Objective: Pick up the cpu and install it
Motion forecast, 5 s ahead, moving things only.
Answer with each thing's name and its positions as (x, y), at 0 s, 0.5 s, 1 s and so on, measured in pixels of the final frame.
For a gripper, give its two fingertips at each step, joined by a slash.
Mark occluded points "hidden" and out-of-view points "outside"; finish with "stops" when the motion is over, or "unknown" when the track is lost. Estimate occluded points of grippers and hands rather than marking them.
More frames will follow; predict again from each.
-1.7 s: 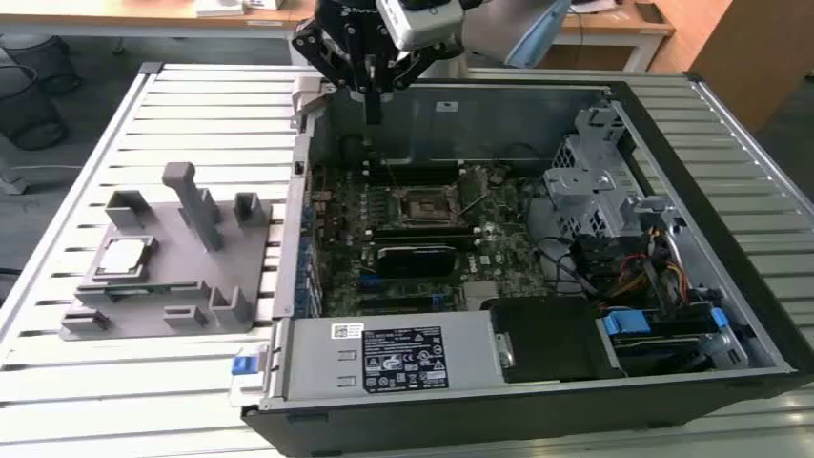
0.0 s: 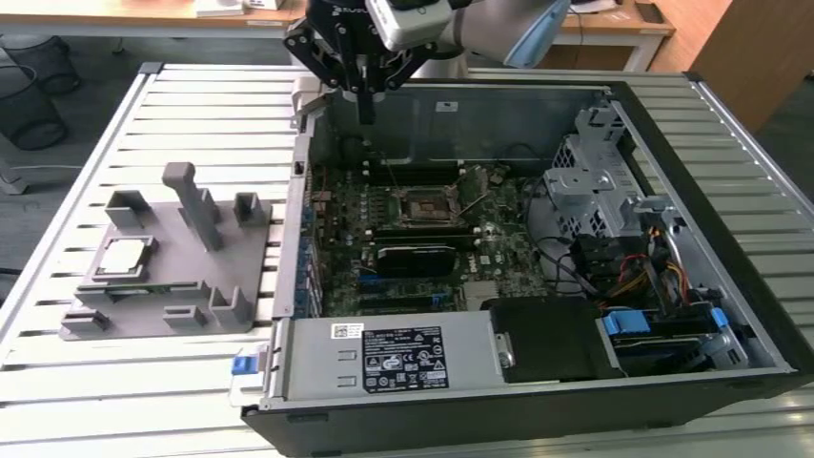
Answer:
gripper: (369, 127)/(368, 127) (365, 127)/(364, 127) (359, 127)/(359, 127) (352, 127)/(352, 127) (346, 128)/(346, 128) (340, 128)/(340, 128) (334, 128)/(333, 128) (327, 128)/(327, 128) (321, 128)/(321, 128) (316, 129)/(315, 129) (310, 129)/(309, 129)

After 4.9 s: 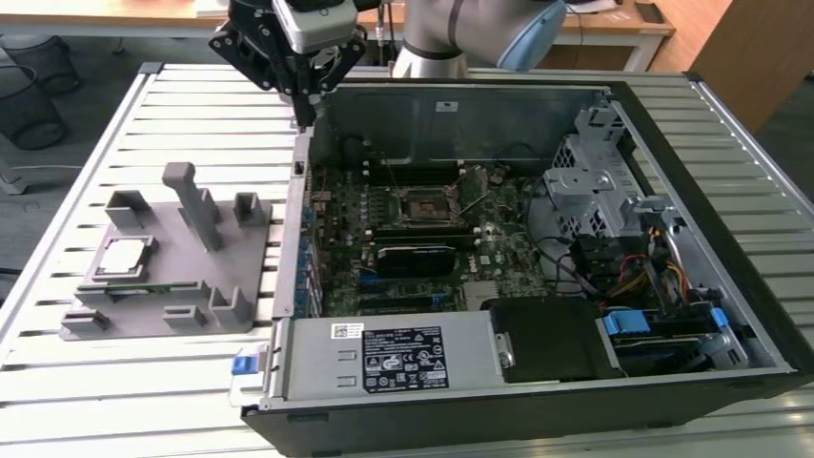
gripper: (311, 129)/(310, 129) (306, 129)/(306, 129) (302, 130)/(302, 130) (298, 130)/(298, 130) (295, 130)/(294, 130) (291, 131)/(290, 131) (287, 131)/(286, 131) (283, 132)/(282, 132) (277, 132)/(276, 132) (271, 133)/(271, 133) (266, 133)/(265, 133)

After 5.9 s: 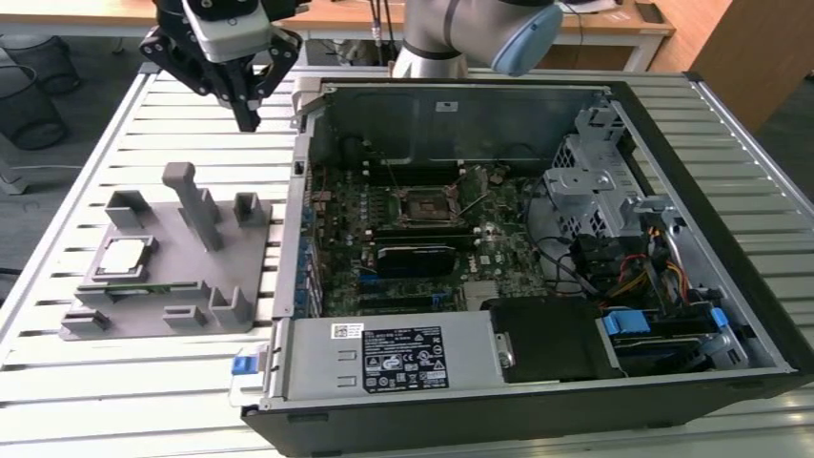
gripper: (255, 134)/(255, 134) (249, 135)/(249, 135) (243, 135)/(243, 135) (237, 136)/(237, 136) (231, 136)/(231, 136) (225, 137)/(224, 137) (219, 137)/(219, 137) (213, 138)/(212, 138) (207, 138)/(207, 138) (201, 139)/(201, 139) (196, 139)/(195, 139)

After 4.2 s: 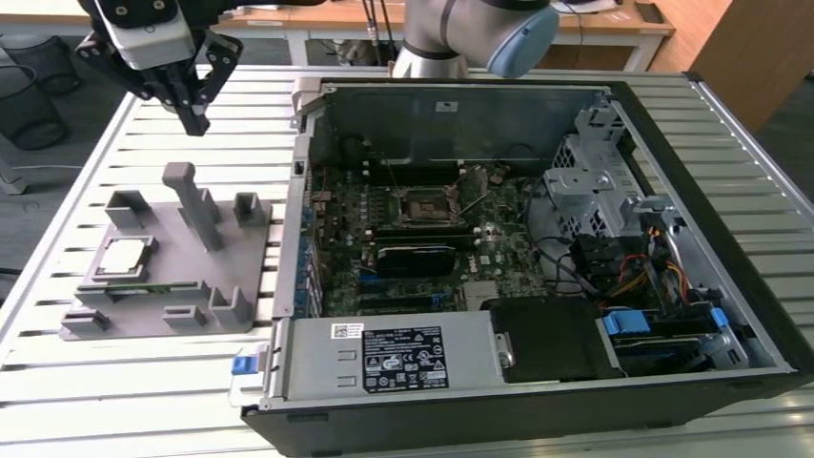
gripper: (205, 139)/(204, 138) (199, 139)/(199, 139) (193, 140)/(193, 140) (188, 140)/(187, 140) (182, 141)/(181, 141) (176, 141)/(175, 141) (170, 142)/(169, 142) (164, 142)/(163, 142) (158, 143)/(158, 143) (152, 143)/(151, 143) (145, 144)/(145, 144)

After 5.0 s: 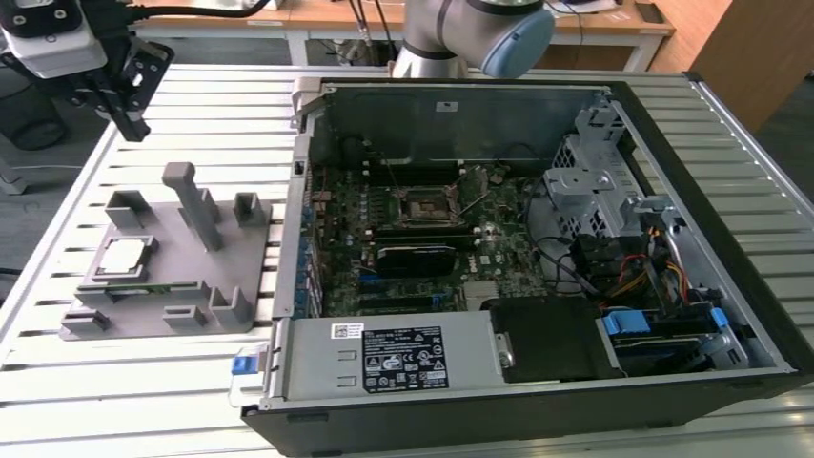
gripper: (145, 144)/(145, 144) (138, 147)/(138, 147) (129, 153)/(128, 153) (126, 156)/(125, 156) (123, 158)/(123, 158) (115, 158)/(115, 158) (107, 159)/(106, 159) (98, 159)/(97, 159) (90, 160)/(89, 160) (82, 161)/(82, 161) (76, 161)/(75, 161)

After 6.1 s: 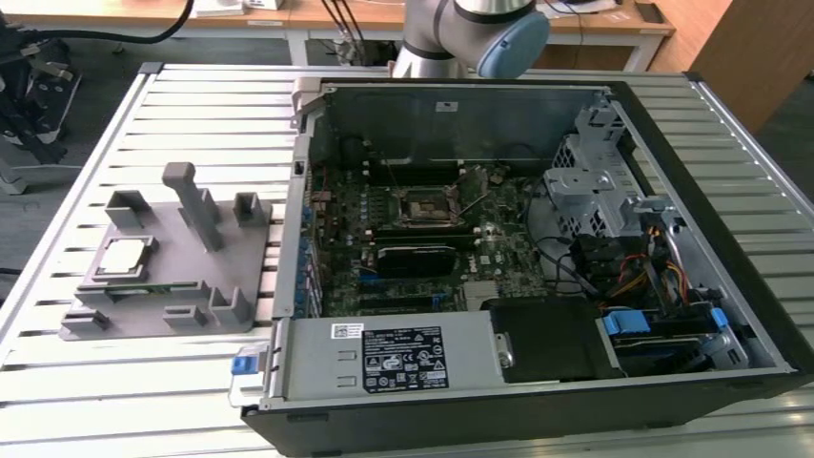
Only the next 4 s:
gripper: (63, 166)/(63, 166) (60, 167)/(60, 167) (58, 169)/(57, 169) (58, 170)/(57, 170) (57, 172)/(56, 172) (59, 176)/(58, 176) (63, 183)/(62, 183) (65, 190)/(64, 190) (68, 193)/(67, 193)

